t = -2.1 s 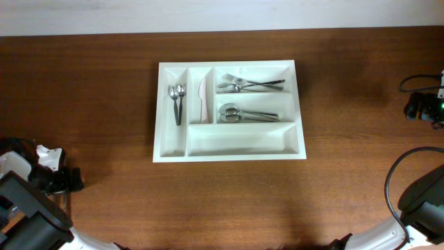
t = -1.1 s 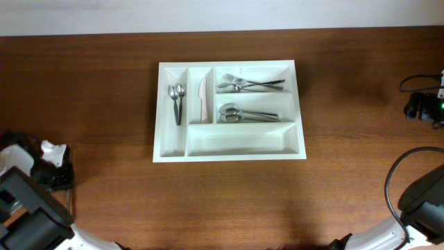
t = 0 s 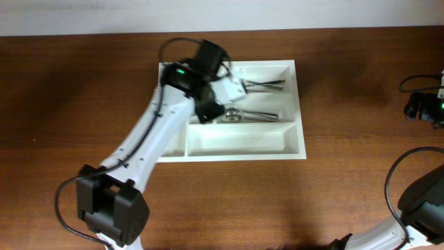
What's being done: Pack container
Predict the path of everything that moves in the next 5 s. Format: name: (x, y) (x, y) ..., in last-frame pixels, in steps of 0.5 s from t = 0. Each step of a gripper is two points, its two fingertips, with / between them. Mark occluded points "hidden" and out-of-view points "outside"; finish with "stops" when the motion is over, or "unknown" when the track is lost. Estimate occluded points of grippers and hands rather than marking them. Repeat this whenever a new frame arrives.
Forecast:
metal tongs: (206, 117) (224, 126) (241, 135) (240, 137) (239, 140) stops
robot's left gripper: (212, 106)/(213, 109) (243, 127)/(244, 131) (238, 135)/(239, 138) (238, 139)/(238, 142) (238, 135)/(238, 144) (238, 133)/(238, 146) (244, 101)/(249, 132) (232, 50)/(245, 84) (136, 36)/(168, 56) (54, 62)/(94, 63) (26, 83)/(65, 74)

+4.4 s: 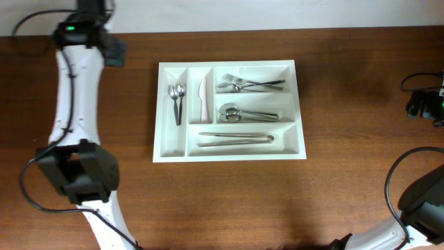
robot's left gripper: (74, 51)/(113, 57) (25, 81)/(64, 72) (28, 82)/(66, 73) stops
robot's right gripper: (408, 108)/outside (406, 107)/(442, 114) (409, 100)/outside (413, 130)/outside (368, 196)/(426, 212) (382, 185)/outside (390, 191)/outside (346, 152)/(407, 141) (330, 153)/(382, 142) (320, 150)/(366, 140) (308, 157)/(345, 147)

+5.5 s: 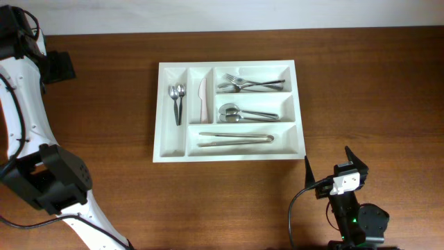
robot's left gripper: (28, 82)/(67, 73) (28, 82)/(67, 73) (28, 82)/(67, 73) (26, 63)/(69, 56) (84, 43)/(132, 46) (79, 111)/(127, 106) (75, 153)/(117, 141) (82, 165)/(120, 152) (103, 163)/(139, 156) (109, 161)/(145, 157) (109, 161)/(145, 157)

